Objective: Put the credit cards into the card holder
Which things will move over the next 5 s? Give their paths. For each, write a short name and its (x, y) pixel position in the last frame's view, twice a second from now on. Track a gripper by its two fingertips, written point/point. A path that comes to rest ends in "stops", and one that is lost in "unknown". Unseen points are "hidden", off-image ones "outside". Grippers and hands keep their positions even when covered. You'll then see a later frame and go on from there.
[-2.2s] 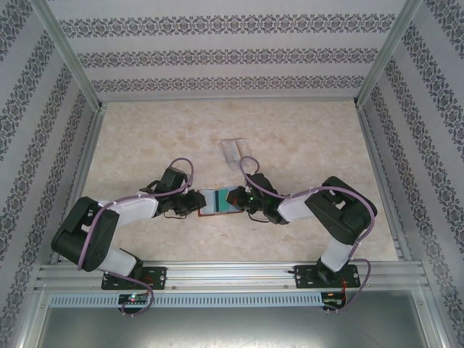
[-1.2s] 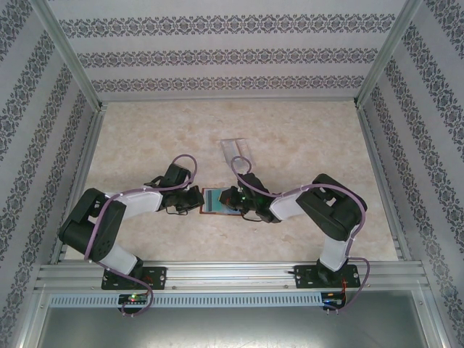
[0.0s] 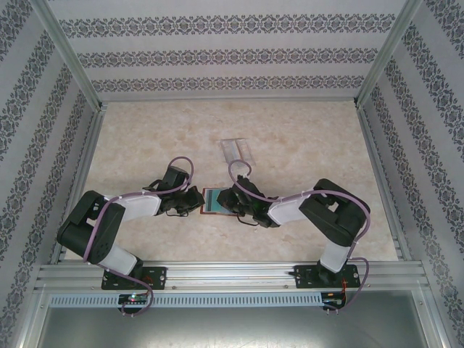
robot's left gripper: (203, 203)/(204, 203) (203, 203)/(204, 203) (204, 203)/(204, 203) (204, 203)/(204, 203) (204, 203)/(204, 203) (204, 203)/(204, 203) (203, 204)/(205, 204) (198, 202)/(201, 200) (200, 197)/(204, 195) (204, 201)/(209, 198) (205, 198)/(212, 195)
robot's right gripper: (219, 197)/(222, 199) (224, 195)/(232, 198) (232, 202)/(241, 205) (232, 204)/(241, 207) (223, 203)/(231, 206) (217, 202)/(225, 204) (210, 199)/(218, 202) (209, 199)/(218, 202) (222, 200)/(231, 204) (230, 189)/(240, 192) (224, 149)/(242, 146)

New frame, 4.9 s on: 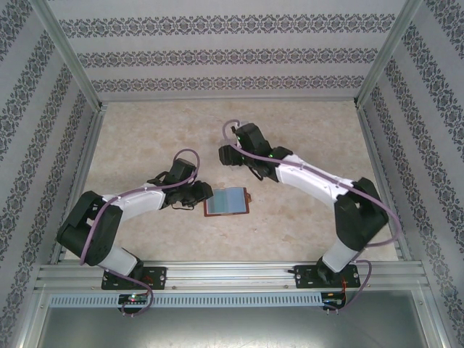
clear plastic card stand: (237, 153) (238, 154) (241, 154) (243, 153) (244, 153) (244, 153) (244, 153) (248, 152) (250, 151) stops
robot's left gripper: (205, 198)/(212, 195) (201, 200)/(210, 196) (198, 199)/(208, 195) (197, 199)/(207, 196) (196, 200)/(207, 197) (196, 200)/(207, 196) (196, 199)/(207, 196) (196, 200)/(206, 197) (196, 200)/(206, 197) (196, 199)/(206, 196) (206, 187)/(219, 183)
robot's right gripper: (224, 152)/(242, 150) (230, 150)/(247, 145) (234, 150)/(249, 146) (239, 147)/(247, 144) (236, 146)/(246, 142) (234, 149)/(248, 143) (240, 148)/(254, 143) (244, 146)/(255, 141) (248, 145)/(249, 144) (250, 142)/(251, 142) (256, 143)/(256, 143)

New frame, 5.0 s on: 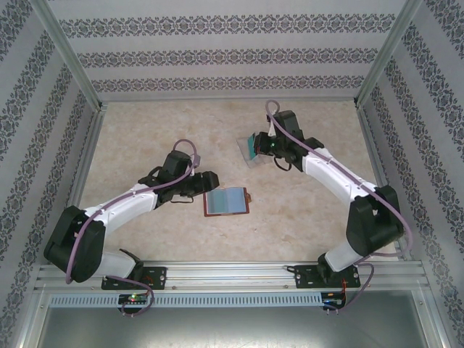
teal credit card with black stripe: (252, 146) (244, 151) (235, 156) (232, 158) (233, 161) (234, 167) (235, 170) (232, 192) (230, 200) (225, 202) (221, 202)
robot's left gripper: (206, 187)/(218, 183) (224, 167)/(231, 162) (228, 167)/(232, 162) (231, 161)/(231, 161) (233, 164)/(233, 164) (232, 170)/(232, 170) (232, 173)/(233, 171) (205, 187)/(214, 184) (198, 205)/(206, 202) (199, 206)/(206, 204) (200, 206)/(204, 205)
robot's right gripper: (256, 143)/(257, 143) (246, 158)/(246, 158) (240, 154)/(240, 155) (238, 157)/(241, 161) (240, 160)/(242, 162) (241, 164)/(243, 167) (238, 170)/(238, 170) (234, 192)/(234, 192) (233, 200)/(233, 200) (229, 202)/(229, 202) (224, 202)/(224, 203)

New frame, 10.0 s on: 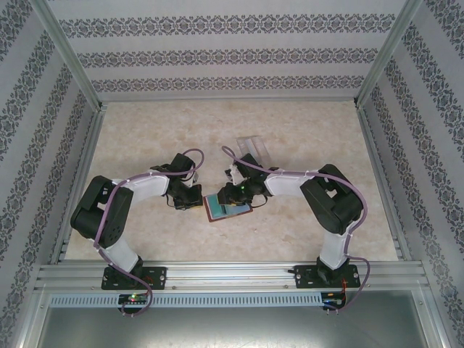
robot's right gripper: (219, 202)/(224, 203) (224, 201)/(233, 202) (224, 211)/(233, 211) (224, 212)/(232, 212) (227, 213)/(231, 212) (226, 212)/(233, 211) (237, 200)/(249, 198) (238, 205)/(248, 204) (238, 206)/(246, 205) (226, 206)/(234, 207) (213, 205)/(221, 206)

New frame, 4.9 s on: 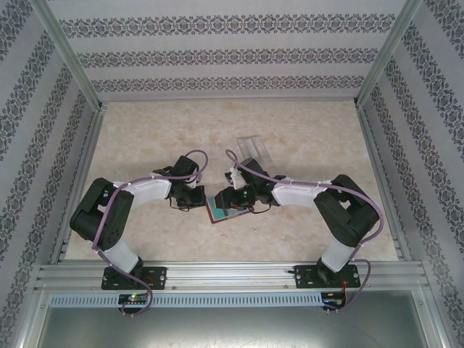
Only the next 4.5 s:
robot's right gripper: (215, 206)/(223, 207) (228, 193)/(239, 194) (238, 206)/(249, 207) (237, 204)/(249, 204) (237, 205)/(248, 204) (237, 207)/(249, 206) (238, 207)/(249, 206) (238, 205)/(251, 203) (238, 207)/(251, 205) (232, 206)/(245, 207)

